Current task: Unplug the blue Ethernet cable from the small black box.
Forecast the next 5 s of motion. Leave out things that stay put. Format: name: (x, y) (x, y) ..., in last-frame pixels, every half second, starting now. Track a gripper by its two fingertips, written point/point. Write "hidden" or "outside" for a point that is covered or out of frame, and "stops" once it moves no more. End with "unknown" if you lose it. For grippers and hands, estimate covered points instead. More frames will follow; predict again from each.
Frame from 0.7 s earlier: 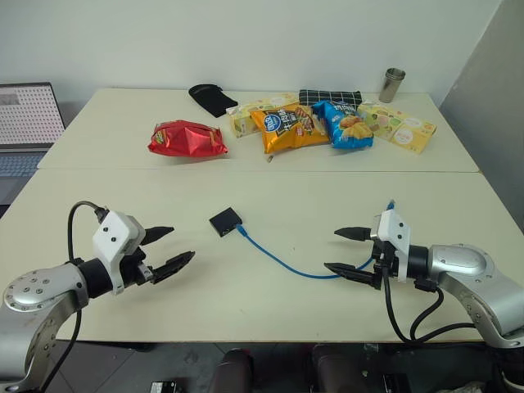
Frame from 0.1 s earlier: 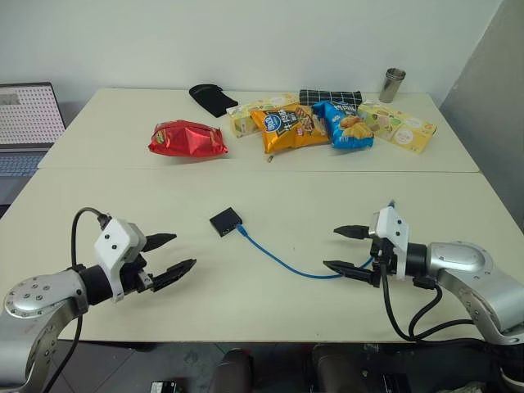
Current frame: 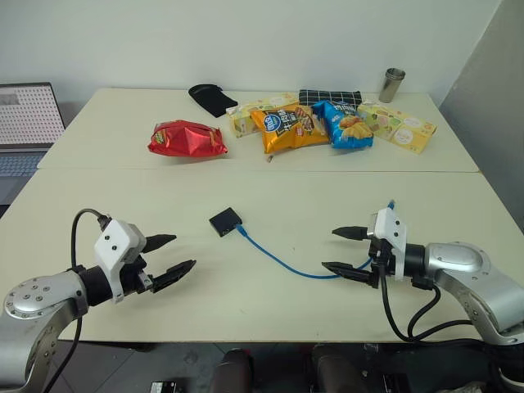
small black box: (225, 222) (225, 222) (225, 222) (224, 222) (229, 221) (237, 227) (230, 236) (229, 238) (229, 238) (242, 249) (246, 253)
blue Ethernet cable: (327, 276) (327, 276) (327, 276) (327, 276) (335, 275) (350, 272) (348, 262) (348, 261) (350, 261) (354, 273) (355, 276)
left gripper: (177, 237)/(196, 260) (174, 234)/(193, 259) (170, 233)/(189, 259) (169, 230)/(186, 256) (170, 223)/(188, 247) (194, 220)/(208, 235) (222, 225)/(228, 236) (229, 231)/(232, 237) (229, 231)/(231, 236) (243, 244)/(244, 250) (246, 248)/(247, 253)
right gripper: (332, 232)/(321, 263) (308, 232)/(295, 262) (278, 231)/(263, 258) (250, 227)/(237, 244) (251, 225)/(246, 229) (259, 220)/(258, 225) (252, 220)/(252, 227) (251, 221)/(251, 229) (252, 216)/(254, 239) (269, 213)/(266, 243) (270, 224)/(266, 248)

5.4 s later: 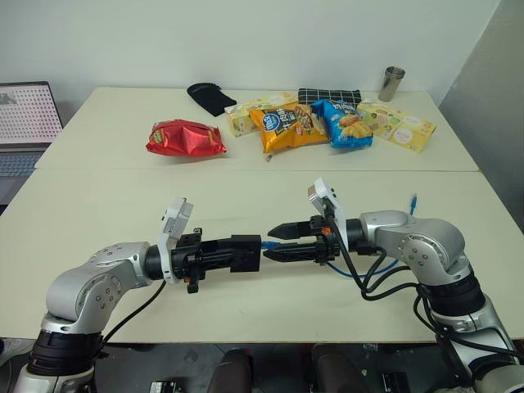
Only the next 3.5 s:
small black box: (246, 253) (246, 254) (245, 256) (232, 255) (220, 242) (197, 213) (167, 194) (161, 200)
blue Ethernet cable: (355, 275) (355, 276) (356, 278) (371, 280) (381, 273) (382, 273) (380, 272) (377, 271)
left gripper: (246, 248)/(247, 254) (246, 249)/(247, 255) (246, 251)/(246, 257) (234, 250)/(235, 256) (222, 238)/(224, 244) (198, 207)/(202, 212) (164, 188)/(178, 192) (153, 197)/(180, 201)
right gripper: (267, 234)/(263, 253) (264, 242)/(262, 250) (264, 246)/(263, 251) (286, 229)/(286, 234) (303, 204)/(300, 213) (292, 204)/(284, 224) (264, 203)/(258, 229) (264, 206)/(257, 233)

